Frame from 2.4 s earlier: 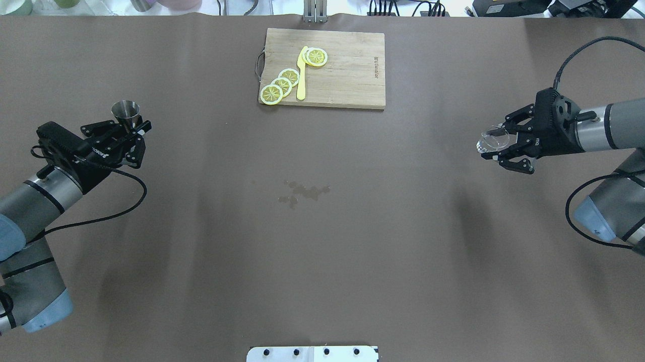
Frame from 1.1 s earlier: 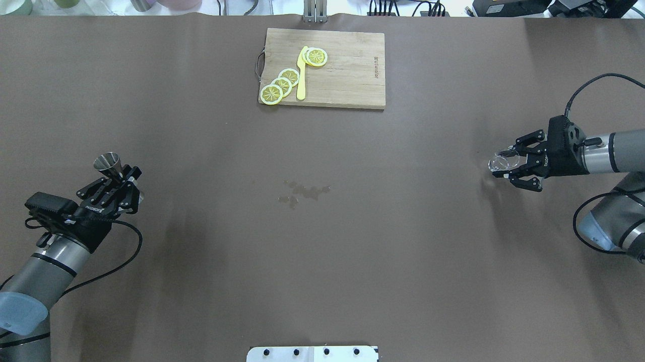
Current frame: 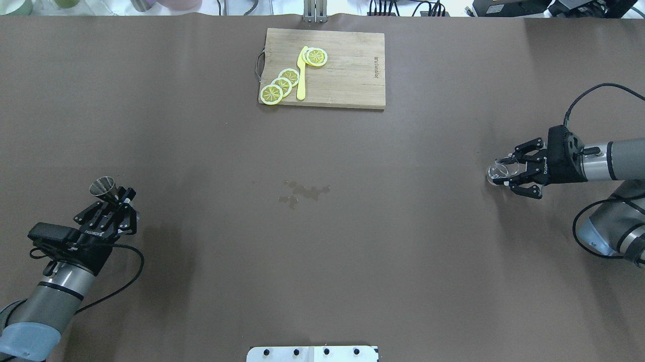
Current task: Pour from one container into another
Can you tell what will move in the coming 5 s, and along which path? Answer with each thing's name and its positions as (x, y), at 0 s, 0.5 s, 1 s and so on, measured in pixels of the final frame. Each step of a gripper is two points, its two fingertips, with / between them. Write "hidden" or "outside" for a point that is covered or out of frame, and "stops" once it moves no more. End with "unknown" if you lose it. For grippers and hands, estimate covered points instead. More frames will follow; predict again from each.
steel jigger: (115, 199) (110, 202) (107, 203) (105, 204) (105, 204) (106, 204) (108, 204) stops
robot's left gripper: (123, 188)/(131, 189) (119, 187)/(126, 188) (112, 187)/(120, 188) (109, 186)/(117, 187) (110, 187)/(118, 188) (110, 188)/(118, 188) (112, 189)/(120, 189) (112, 189)/(120, 189) (113, 189)/(121, 189) (111, 189)/(124, 190) (98, 192)/(132, 193)
robot's right gripper: (492, 186)/(494, 169) (491, 187)/(493, 170) (487, 186)/(490, 165) (490, 190)/(494, 158) (503, 173)/(507, 141) (528, 139)/(537, 108) (563, 92)/(581, 66) (600, 55)/(632, 34) outside outside outside

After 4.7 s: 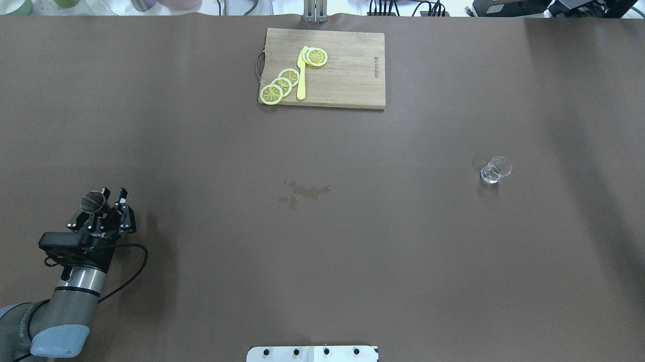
robot's left gripper: (109, 190)/(126, 190) (91, 193)/(130, 194) (82, 201)/(122, 203) (85, 218)/(125, 222) (79, 239)/(120, 246) (70, 251)/(109, 263) (46, 249)/(85, 262) (29, 255)/(64, 269) (20, 260)/(49, 280) (3, 264)/(27, 284) outside/(19, 274)

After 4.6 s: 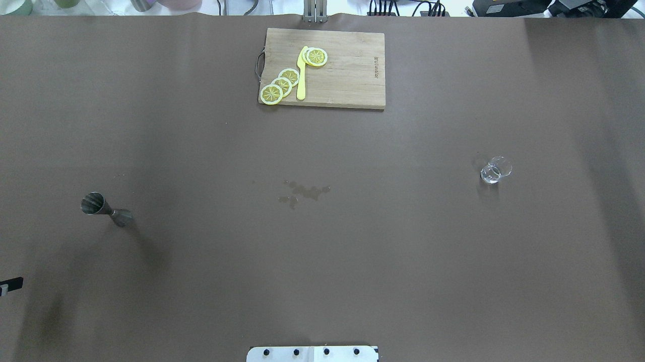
robot's left gripper: outside/(23, 283) outside/(20, 270) outside/(15, 240) outside outside outside outside outside outside outside outside

